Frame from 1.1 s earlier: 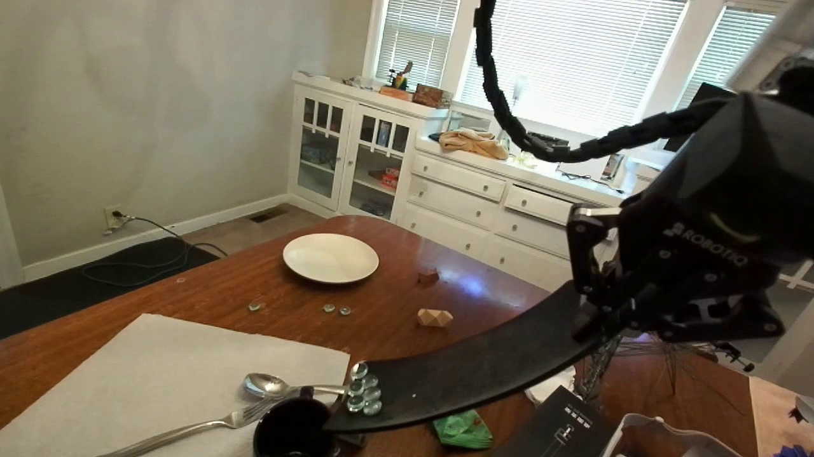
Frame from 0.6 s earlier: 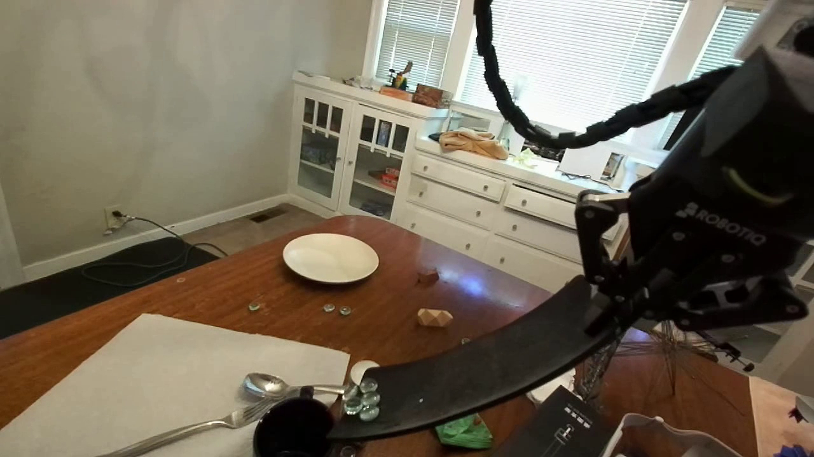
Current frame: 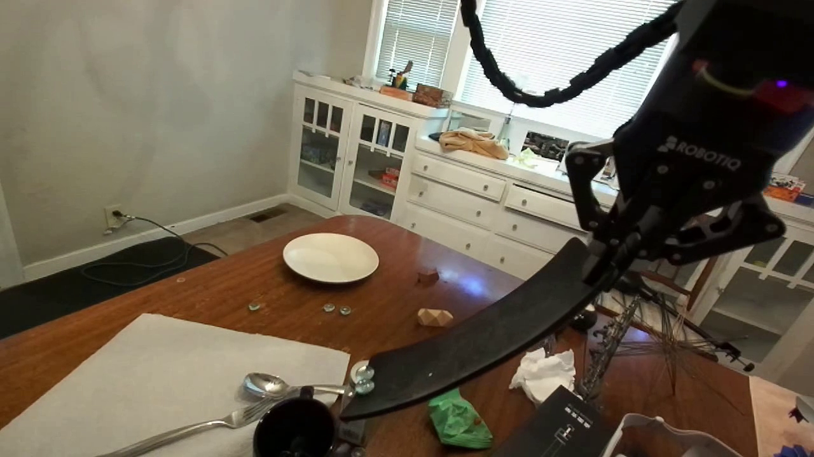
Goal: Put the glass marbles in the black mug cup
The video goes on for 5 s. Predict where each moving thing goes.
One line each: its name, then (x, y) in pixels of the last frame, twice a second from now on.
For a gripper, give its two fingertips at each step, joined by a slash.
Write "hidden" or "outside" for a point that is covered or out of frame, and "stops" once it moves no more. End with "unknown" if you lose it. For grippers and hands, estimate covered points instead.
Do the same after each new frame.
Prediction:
curved black tray: (481, 340) (483, 327) (481, 293) (444, 272) (408, 252) (370, 243) (325, 276) (284, 290) (252, 311) (236, 342) (233, 344)
clear glass marble: (364, 373) hidden (402, 377) stops
clear glass marble: (364, 386) hidden (385, 415) stops
gripper: outside outside outside outside (740, 234)/(734, 229) (658, 267)/(654, 263) (605, 304)/(602, 299) (561, 308)/(559, 304) (531, 318)/(529, 314) (520, 337)/(517, 334) (517, 330)/(515, 327)

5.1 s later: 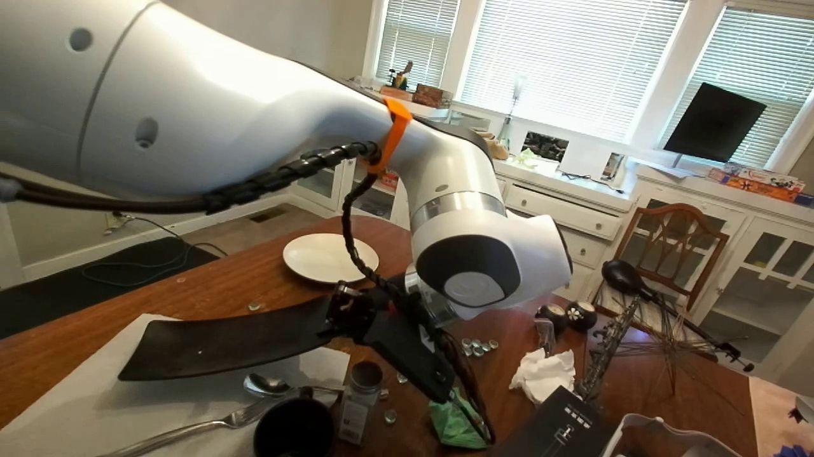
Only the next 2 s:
gripper: (517, 328)/(514, 325) (517, 313)/(514, 310) (507, 312)/(505, 310) (527, 334)/(507, 314) (665, 393)/(598, 353)

